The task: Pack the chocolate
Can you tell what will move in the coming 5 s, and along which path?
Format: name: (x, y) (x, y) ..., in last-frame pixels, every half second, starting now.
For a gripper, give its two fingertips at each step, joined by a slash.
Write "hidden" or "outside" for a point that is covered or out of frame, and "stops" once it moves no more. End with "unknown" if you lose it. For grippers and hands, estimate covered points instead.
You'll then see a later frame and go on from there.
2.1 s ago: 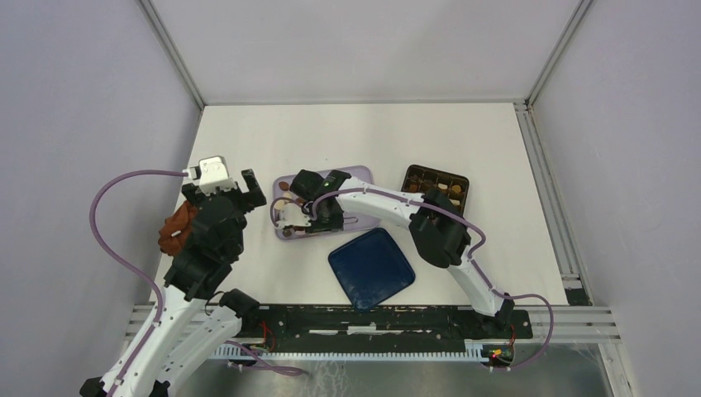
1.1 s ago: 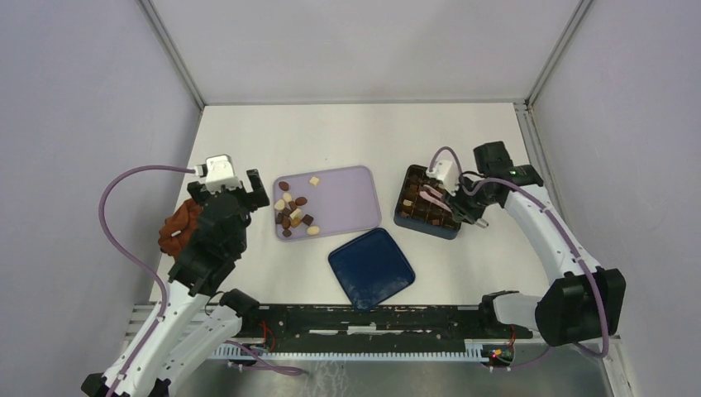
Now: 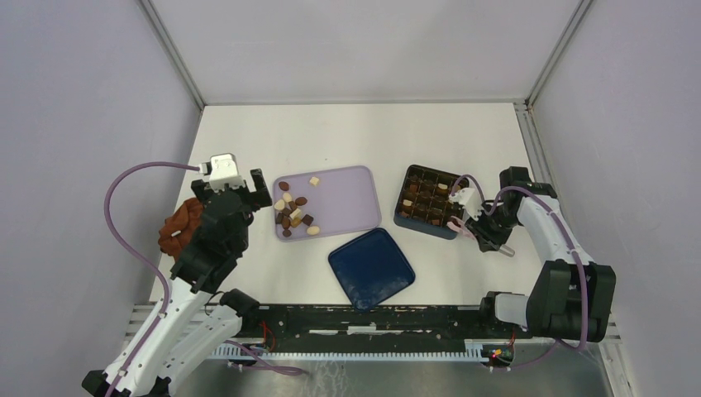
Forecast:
dark blue box lid: (371, 268) (371, 268) (371, 268) (371, 268) (371, 268) (371, 268) (371, 268) (371, 267) (371, 257) (372, 218) (375, 232)
pink-tipped tongs: (481, 237) (483, 224) (487, 203) (495, 221) (494, 218) stops
robot's left gripper: (223, 184)/(259, 177) (223, 184)/(259, 177) (259, 174)/(293, 175) (311, 211)/(329, 209) (351, 247)/(370, 256) (384, 271)/(401, 287) (396, 290)/(403, 298) (395, 293)/(395, 293) (402, 269)/(402, 269) (385, 230)/(385, 230) (384, 245)/(384, 245)
robot's right gripper: (481, 249)/(485, 242) (481, 248)/(485, 240) (479, 213)/(485, 210) (486, 227)/(499, 230) (486, 218)/(506, 224) (473, 201)/(495, 182) (455, 220)/(469, 200) (455, 221)/(468, 201) (458, 222)/(469, 196) (433, 229)/(430, 194) (398, 229)/(390, 197)

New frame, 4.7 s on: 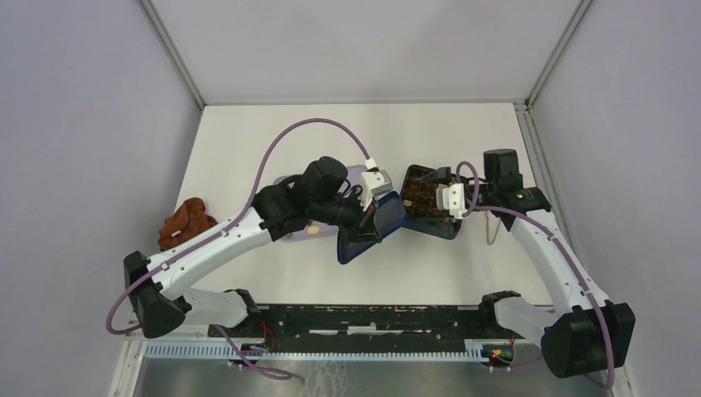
dark blue box lid: (371, 227) (379, 236) (380, 236) (417, 197) (426, 191) (431, 191) (434, 193) stops
robot's left gripper: (382, 240)/(382, 240) (384, 246)/(384, 246) (369, 207)/(380, 228) (321, 194)/(346, 205) (341, 205)/(368, 211) (359, 201)/(386, 206) (374, 200)/(398, 205) (389, 196)/(411, 200) (397, 200)/(417, 204) stops
robot's right gripper: (416, 217)/(413, 182) (397, 225)/(392, 208) (403, 228)/(402, 225) (434, 194)/(434, 193) (436, 200)/(436, 201) (442, 196)/(442, 197) (445, 198)/(445, 199) (448, 198)/(448, 199) (453, 196)/(454, 199) (468, 194)/(474, 197) (483, 196)/(494, 189)

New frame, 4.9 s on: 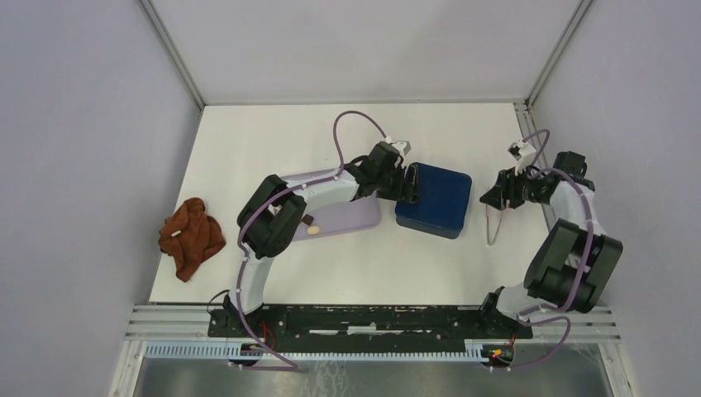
dark blue box lid: (434, 196) (434, 196) (431, 196) (424, 194) (423, 194) (423, 194) (422, 191) (421, 190) (421, 190) (428, 189) (435, 189)
robot's left gripper: (399, 197)/(419, 200) (400, 196)/(420, 199) (400, 197)/(420, 200) (393, 202)/(412, 204) (389, 202)/(410, 201) (390, 202)/(410, 200) (389, 198)/(410, 196) (366, 154)/(378, 151) (379, 163)/(385, 161) (391, 171)/(397, 169) (394, 190)/(401, 189)
robot's right gripper: (481, 198)/(492, 192) (495, 181)/(500, 175) (477, 191)/(479, 190) (455, 196)/(457, 194) (477, 181)/(484, 171) (422, 250)/(421, 248) (420, 228)/(419, 226) (420, 225)/(420, 223) (420, 225)/(420, 223) (427, 226)/(427, 224) (450, 227)/(451, 223)

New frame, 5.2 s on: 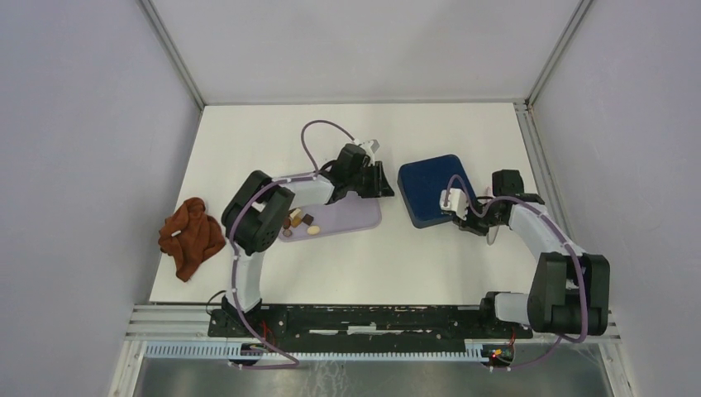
dark blue box lid: (437, 189) (437, 189) (430, 191) (421, 194) (412, 198) (416, 204) (425, 211) (432, 216) stops
chocolate box with compartments: (436, 193) (436, 193) (429, 196) (420, 199) (412, 202) (416, 209) (424, 216) (431, 220) stops
robot's left gripper: (387, 193)/(393, 193) (370, 184)/(382, 183) (374, 180)/(393, 179) (377, 155)/(389, 152) (375, 172)/(382, 170) (376, 186)/(381, 186) (383, 200)/(389, 201) (390, 221)/(396, 221) (384, 222)/(391, 222) (390, 228)/(397, 229) (393, 240)/(400, 241)
robot's right gripper: (459, 228)/(460, 223) (481, 179)/(483, 177) (472, 183)/(474, 182) (454, 182)/(455, 181) (435, 182)/(436, 181) (467, 197)/(469, 195) (462, 222)/(464, 221) (468, 215)/(470, 214) (486, 209)/(487, 208) (469, 225)/(470, 225) (466, 214)/(467, 213)

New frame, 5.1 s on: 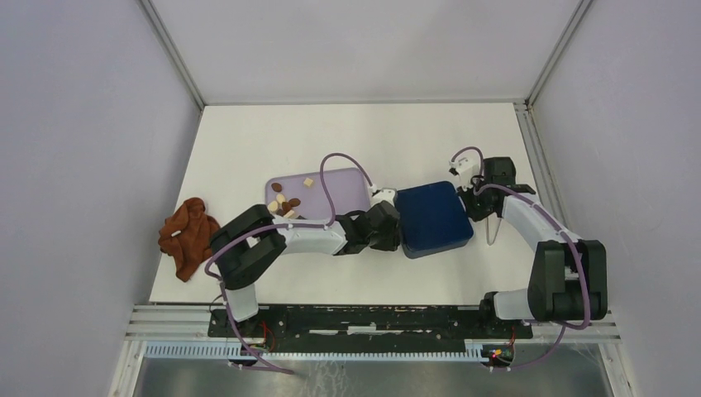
robot's left gripper: (389, 240)/(399, 242) (374, 236)/(400, 239) (388, 229)/(414, 229) stops
robot's right gripper: (469, 213)/(470, 213) (477, 197)/(503, 181) (468, 209)/(471, 206) (460, 206)/(465, 202) (459, 251)/(459, 250) (452, 242)/(452, 242) (451, 231)/(451, 230) (471, 233)/(472, 209) (457, 228)/(460, 211) (455, 223)/(457, 210) (458, 194)/(460, 184)

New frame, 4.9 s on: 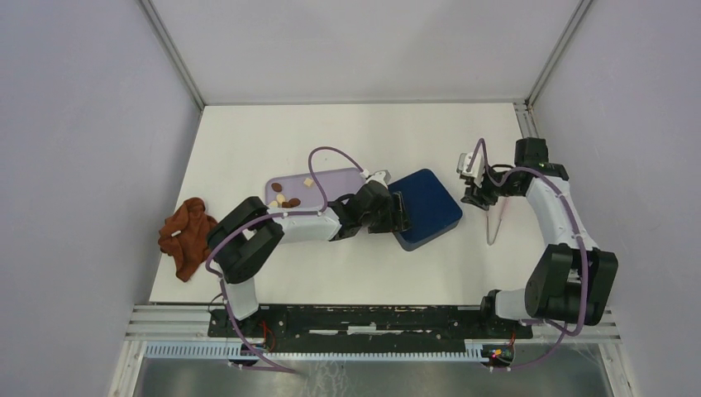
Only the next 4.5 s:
robot's left gripper: (391, 226)/(411, 225) (396, 224)/(415, 223) (401, 225)/(418, 224) (399, 224)/(417, 224) (401, 226)/(417, 225) (385, 193)/(402, 193) (384, 182)/(388, 182) (394, 207)/(397, 207) (409, 233)/(412, 234) (325, 208)/(345, 210)
robot's right gripper: (460, 199)/(464, 184) (436, 176)/(436, 176) (432, 173)/(432, 173) (427, 156)/(427, 155) (407, 189)/(407, 189) (446, 188)/(447, 183) (454, 247)/(454, 247) (465, 218)/(465, 218) (465, 184)/(468, 175) (403, 187)/(403, 185)

